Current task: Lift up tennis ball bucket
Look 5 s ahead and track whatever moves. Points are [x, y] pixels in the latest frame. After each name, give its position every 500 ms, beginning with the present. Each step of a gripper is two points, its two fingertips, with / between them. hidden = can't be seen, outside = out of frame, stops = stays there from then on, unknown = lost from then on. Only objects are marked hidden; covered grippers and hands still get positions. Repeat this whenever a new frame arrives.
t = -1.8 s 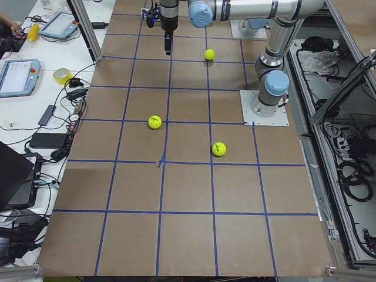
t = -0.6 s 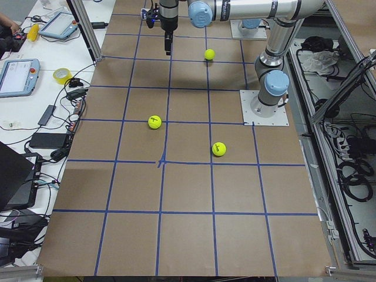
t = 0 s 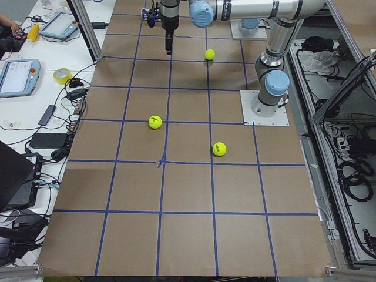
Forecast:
clear tennis ball can with white label: [146, 14] [146, 14] [146, 14] [146, 14] [145, 16] [144, 20] [146, 35] [151, 47] [154, 53] [156, 57] [157, 59]
robot's right gripper: outside [142, 11]/[145, 4] [143, 18]/[146, 10] [144, 20]/[146, 13] [143, 18]/[145, 12] [140, 21]/[140, 14] [149, 40]/[142, 33] [159, 52]/[147, 48] [161, 59]/[149, 57] [163, 64]/[152, 61] [164, 65]/[152, 63]

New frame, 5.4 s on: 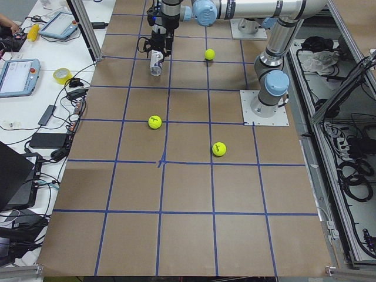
clear tennis ball can with white label: [157, 60] [157, 60] [157, 60] [157, 60] [157, 60] [157, 60] [157, 60] [157, 60] [157, 59] [156, 57] [148, 57]
robot's left gripper: [169, 55]/[170, 43] [169, 55]/[171, 43] [170, 56]/[171, 44] [168, 65]/[168, 52] [160, 70]/[160, 55] [154, 74]/[154, 59] [154, 74]/[154, 59] [156, 73]/[156, 58] [158, 67]/[158, 57] [157, 62]/[156, 59] [140, 47]/[140, 46]
robot's right gripper: [164, 64]/[150, 61] [158, 48]/[144, 43] [160, 11]/[149, 5] outside outside outside stops

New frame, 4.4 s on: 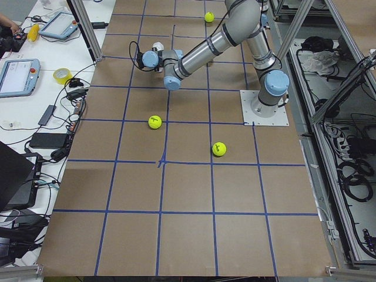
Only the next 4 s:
clear tennis ball can with white label: [157, 58] [149, 57] [141, 56] [139, 56] [144, 57] [149, 58] stops
robot's left gripper: [157, 62]/[157, 58] [142, 49]/[142, 48] [133, 44]/[133, 43] [145, 48]/[145, 48] [151, 50]/[151, 49] [151, 50]/[153, 43] [150, 37]/[153, 26] [153, 37]/[155, 26] [164, 45]/[166, 35]

